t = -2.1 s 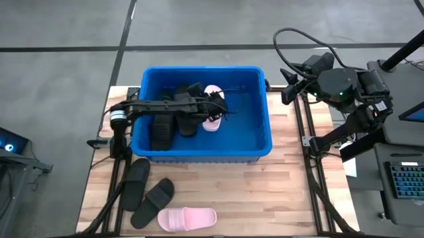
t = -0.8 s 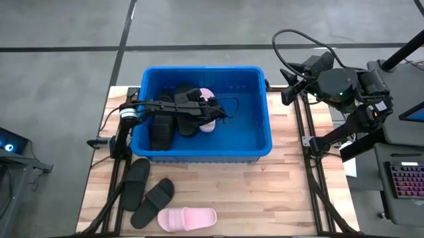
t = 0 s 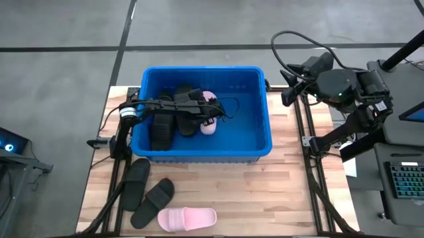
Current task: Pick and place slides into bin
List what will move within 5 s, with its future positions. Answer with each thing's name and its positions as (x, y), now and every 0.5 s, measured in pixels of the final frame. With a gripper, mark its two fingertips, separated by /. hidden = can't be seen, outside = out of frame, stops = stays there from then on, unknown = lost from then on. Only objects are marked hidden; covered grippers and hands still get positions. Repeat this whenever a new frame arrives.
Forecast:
left gripper: (210, 108)/(210, 119) (212, 106)/(211, 122) (221, 100)/(219, 118) (220, 104)/(219, 118) (215, 116)/(214, 126) (212, 135)/(214, 140) (212, 161)/(212, 163) (207, 184)/(205, 186) (199, 201)/(195, 204) (194, 206)/(186, 211) (189, 211)/(178, 218)
right gripper: (280, 70)/(288, 64) (280, 71)/(288, 64) (282, 71)/(289, 64) (281, 73)/(288, 66) (280, 73)/(288, 66) (283, 76)/(290, 68) (282, 77)/(289, 69) (281, 78)/(288, 70) (280, 79)/(287, 71) (279, 80)/(286, 73) (278, 82)/(284, 75)

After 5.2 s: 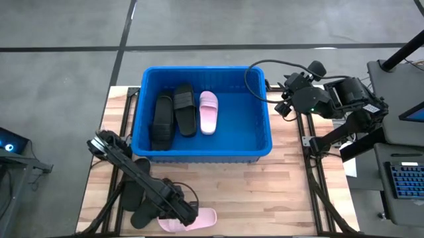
large pink slide: (187, 219) (187, 219) (187, 219) (187, 220) (187, 221) (187, 219) (194, 215) (209, 209) (226, 200) (235, 171) (230, 133)
left gripper: (187, 213)/(175, 221) (186, 214)/(172, 221) (185, 215)/(172, 221) (183, 216)/(174, 220) (180, 217)/(176, 219) (183, 213)/(179, 216) (193, 206)/(190, 209) (209, 198)/(207, 201) (226, 186)/(224, 190) (233, 158)/(231, 161) (226, 124)/(225, 127)

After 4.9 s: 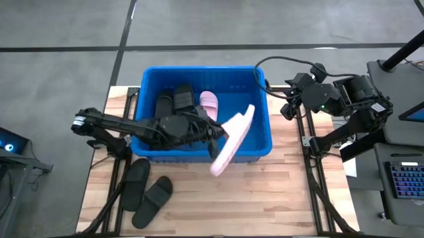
large pink slide: (233, 139) (221, 109) (209, 96) (210, 100) (209, 100) (209, 104) stops
left gripper: (228, 130)/(227, 133) (219, 102)/(218, 105) (209, 92)/(209, 95) (211, 97)/(210, 100) (210, 98)/(209, 101) (210, 101)/(209, 104) (210, 103)/(209, 106) (210, 102)/(209, 106) (208, 101)/(208, 105) (208, 100)/(208, 109) (209, 98)/(208, 114)
right gripper: (280, 89)/(285, 81) (281, 77)/(288, 70) (278, 69)/(286, 64) (278, 69)/(286, 63) (274, 71)/(282, 65) stops

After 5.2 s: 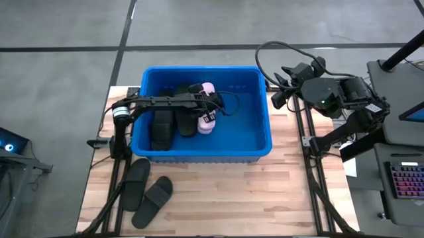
left gripper: (209, 97)/(209, 116) (209, 96)/(209, 118) (209, 96)/(208, 118) (210, 95)/(209, 118) (211, 95)/(209, 117) (214, 95)/(211, 115) (208, 97)/(210, 111) (197, 100)/(199, 115) (176, 128)/(170, 135) (177, 146)/(171, 149) (177, 163)/(172, 163)

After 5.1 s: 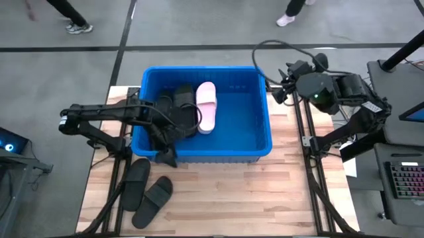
left gripper: (177, 167)/(172, 166) (171, 178)/(164, 180) (165, 189)/(155, 195) (161, 195)/(149, 201) (160, 193)/(146, 196) (161, 193)/(146, 191) (161, 195)/(147, 188) (160, 196)/(148, 189) (158, 194)/(151, 190) (158, 193)/(153, 190) (160, 192)/(156, 188)
right gripper: (278, 70)/(286, 63) (274, 79)/(279, 72) (269, 87)/(272, 80) (265, 93)/(268, 84) (263, 94)/(267, 84) stops

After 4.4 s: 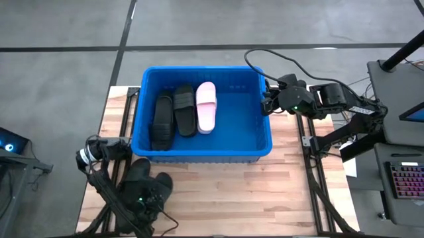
black slide: (153, 199) (155, 200) (160, 200) (177, 191) (187, 178) (193, 166) (196, 158) (197, 157) (197, 157) (198, 151) (198, 143)
left gripper: (157, 193)/(152, 190) (160, 192)/(155, 189) (165, 189)/(161, 186) (180, 179)/(177, 175) (188, 166)/(185, 162) (191, 153)/(188, 150) (193, 146)/(190, 143) (193, 145)/(191, 142) (193, 145)/(191, 141) (192, 144)/(190, 136) (190, 144)/(189, 128)
right gripper: (262, 95)/(266, 84) (262, 95)/(266, 84) (263, 96)/(266, 85) (267, 98)/(268, 87) (265, 100)/(266, 89) (252, 114)/(252, 103) (232, 143)/(227, 131) (222, 147)/(217, 132) (218, 144)/(215, 132) (219, 138)/(218, 130) (223, 132)/(222, 126)

